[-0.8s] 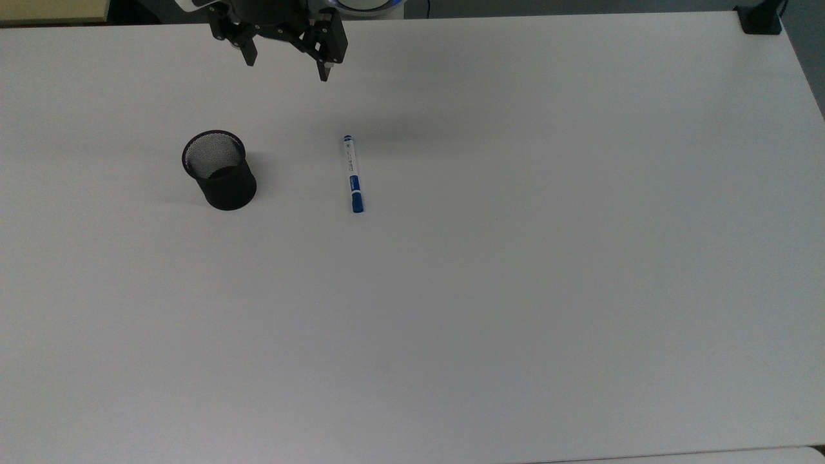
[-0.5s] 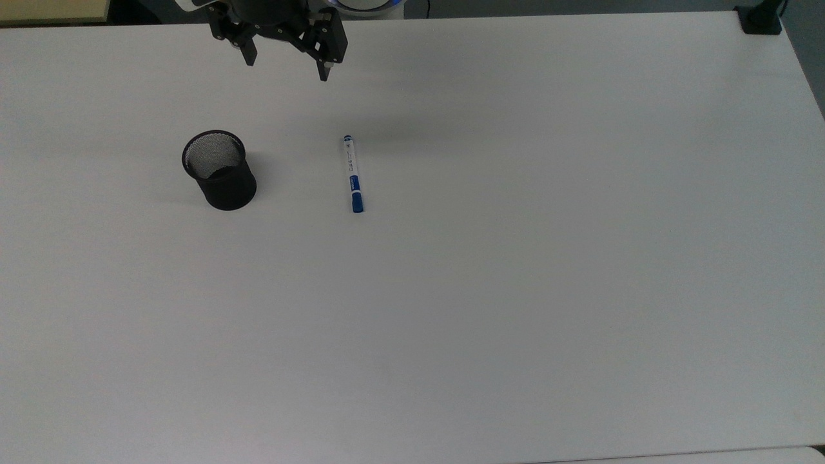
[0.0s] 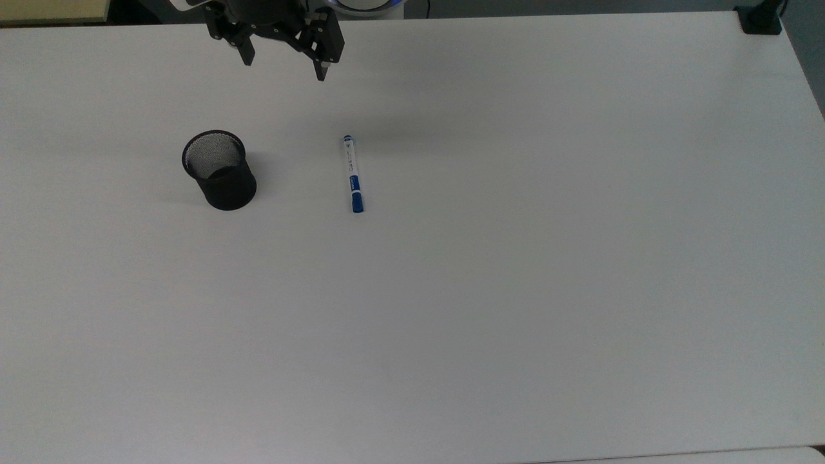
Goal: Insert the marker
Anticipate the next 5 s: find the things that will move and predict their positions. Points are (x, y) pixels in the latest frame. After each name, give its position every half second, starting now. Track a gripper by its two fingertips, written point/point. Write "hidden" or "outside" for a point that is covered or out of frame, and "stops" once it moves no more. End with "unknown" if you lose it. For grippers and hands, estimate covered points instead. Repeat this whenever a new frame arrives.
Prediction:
blue and white marker: (353, 174) (353, 174) (353, 174) (353, 174) (353, 174) (355, 174) (360, 174) (355, 175) (331, 167) (269, 139) (201, 140)
gripper: (253, 60)/(319, 73) (264, 75)/(328, 87) (316, 134)/(376, 142) (332, 171)/(379, 176) (342, 182)/(374, 184) (352, 188)/(367, 189) (355, 188)/(364, 189) (352, 191)/(362, 191) (324, 180)/(335, 182) (246, 143)/(258, 146) (173, 150)/(185, 153)

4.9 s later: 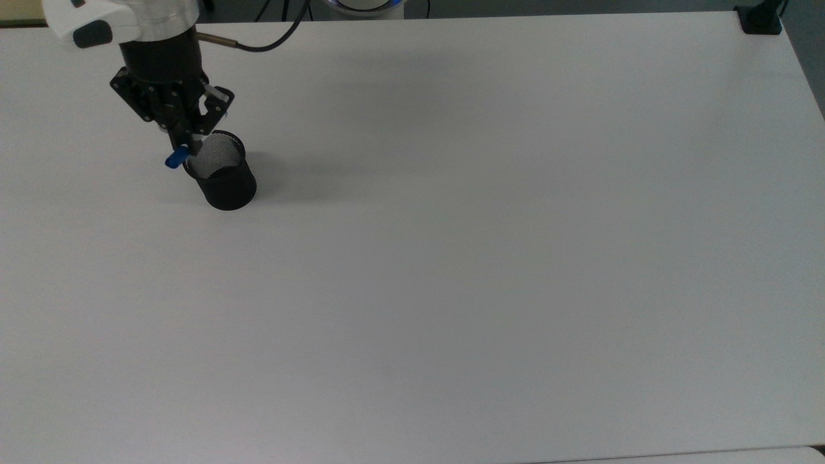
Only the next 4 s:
blue and white marker: (204, 138) (185, 153) (175, 167) (200, 174) (204, 172) (214, 171) (220, 171) stops
gripper: (180, 147)/(192, 150) (140, 161)/(151, 164) (162, 178)/(173, 181) (182, 185)/(194, 188) (186, 184)/(198, 187) (181, 179)/(206, 185) (169, 155)/(230, 168) (238, 136)/(303, 145) (294, 92)/(360, 103)

